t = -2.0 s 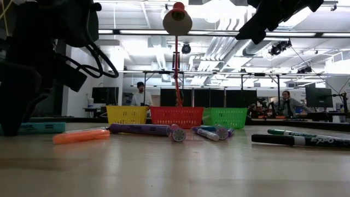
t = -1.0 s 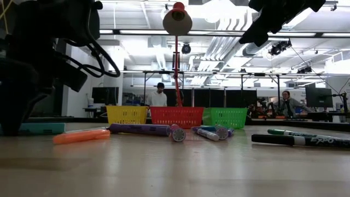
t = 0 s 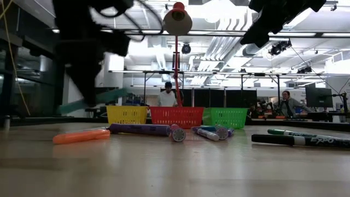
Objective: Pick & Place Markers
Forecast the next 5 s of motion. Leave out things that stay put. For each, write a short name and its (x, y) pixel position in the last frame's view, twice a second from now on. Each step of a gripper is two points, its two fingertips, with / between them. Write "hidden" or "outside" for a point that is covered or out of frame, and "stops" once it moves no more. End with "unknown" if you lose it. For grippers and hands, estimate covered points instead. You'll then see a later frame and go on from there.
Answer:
teal marker: (92, 101) (173, 56) (188, 36) (194, 28) (195, 26) (195, 25) (196, 26) (199, 36) (204, 62) (190, 73) (183, 84)
robot's left gripper: (96, 105)/(96, 106) (174, 60)/(177, 59) (194, 34)/(196, 32) (196, 31)/(198, 29) (197, 30)/(199, 28) (197, 29)/(200, 27) (197, 30)/(201, 26) (189, 25)/(194, 22) (139, 29)/(144, 26) (127, 40)/(132, 38) (124, 37)/(128, 36)
robot's right gripper: (244, 37)/(240, 42) (230, 26)/(226, 33) (217, 7)/(211, 16) (204, 6)/(198, 17) (198, 6)/(193, 16) (196, 10)/(194, 13) (196, 10)/(194, 14) (197, 23)/(196, 26) (201, 45)/(200, 48) (177, 56)/(178, 58) (177, 71)/(179, 73)

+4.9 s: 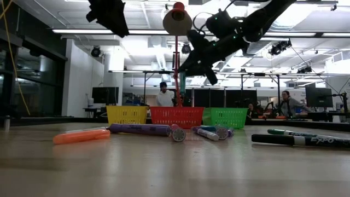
teal marker: (183, 83) (183, 90) (183, 96) (182, 99) (179, 104) (178, 111) hidden hidden hidden hidden hidden
robot's left gripper: (125, 38)/(129, 36) (126, 36)/(129, 34) (125, 36)/(127, 34) (124, 36)/(127, 34) (124, 36)/(127, 34) (122, 38)/(125, 35) (115, 37)/(117, 35) (106, 46)/(109, 43) (99, 51)/(100, 47) (96, 50)/(99, 44) (97, 45)/(99, 38)
robot's right gripper: (178, 71)/(180, 73) (173, 74)/(174, 76) (171, 87)/(172, 87) (172, 88)/(172, 88) (168, 100)/(169, 100) (169, 108)/(169, 108) (162, 80)/(163, 82) (174, 59)/(175, 63) (180, 52)/(180, 57) (218, 45)/(220, 52) (250, 56)/(252, 65)

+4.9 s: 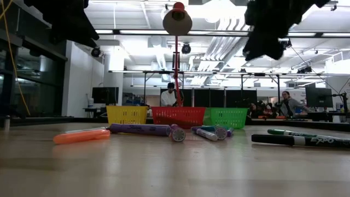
green-capped Expo marker: (304, 136) (304, 136) (304, 136) (304, 136) (304, 136) (303, 136) (294, 126) (261, 82) (231, 47) (203, 18) (190, 8)
robot's left gripper: (97, 46)/(99, 39) (97, 45)/(99, 38) (100, 41)/(101, 34) (99, 41)/(99, 34) (97, 41)/(97, 33) (95, 44)/(95, 37) (95, 44)/(94, 37) (105, 32)/(105, 25) (131, 0)/outside (163, 3)/outside (183, 2)/outside
robot's right gripper: (244, 52)/(246, 60) (272, 73)/(276, 81) (296, 111)/(305, 116) (308, 128)/(322, 129) (311, 152)/(327, 151) (321, 153)/(328, 152) (319, 147)/(321, 146) (278, 91)/(279, 92) (220, 37)/(220, 37) (196, 14)/(197, 14) (189, 8)/(189, 9)

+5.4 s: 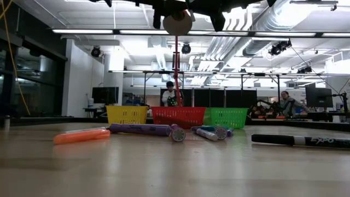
green-capped Expo marker: (189, 7) (190, 9) (184, 15) (178, 20) (168, 31) (144, 57) (131, 70) (128, 89) (126, 99) (129, 101) hidden
robot's left gripper: (193, 4)/outside (194, 2)/outside outside (194, 3)/(194, 1) (171, 25)/(172, 24) (147, 60)/(149, 59) (133, 75)/(134, 74) (132, 97)/(134, 97) (124, 100)/(127, 100) (128, 106)/(131, 105) (127, 106)/(134, 104)
robot's right gripper: (189, 7)/(189, 8) (190, 9)/(190, 10) (190, 8)/(190, 11) (200, 10)/(200, 18) (229, 19)/(230, 25) (241, 27)/(242, 32) (242, 29)/(243, 34) (245, 35)/(246, 39) (247, 42)/(247, 46) stops

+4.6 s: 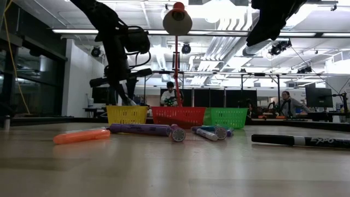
thin light grey marker: (87, 131) (87, 131) (87, 131) (87, 131) (87, 131) (87, 131) (87, 131) (87, 131) (87, 131) (88, 131) (95, 131)
thick pink marker: (177, 133) (177, 133) (177, 133) (177, 133) (177, 133) (177, 133) (177, 133) (177, 133) (177, 133) (177, 133) (184, 133)
robot's left gripper: (128, 106)/(131, 105) (126, 103)/(134, 101) (114, 79)/(122, 77) (106, 75)/(116, 73) (105, 94)/(116, 92) (92, 104)/(112, 102) (89, 118)/(109, 119) (83, 127)/(105, 128) (76, 138)/(97, 139) (80, 138)/(91, 139) (82, 139)/(87, 139)

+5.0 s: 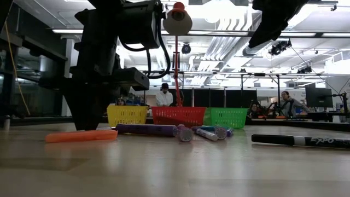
thin light grey marker: (95, 131) (94, 131) (99, 123) (110, 102) (121, 82) (122, 67) (124, 61) (129, 74) (130, 88) (131, 99) (132, 105)
robot's left gripper: (82, 139)/(87, 139) (81, 139)/(84, 139) (76, 134)/(78, 134) (79, 114)/(82, 114) (106, 80)/(109, 80) (117, 67)/(119, 67) (124, 65)/(126, 65) (130, 76)/(131, 76) (135, 85)/(137, 85) (136, 102)/(137, 101) (133, 107)/(135, 107)

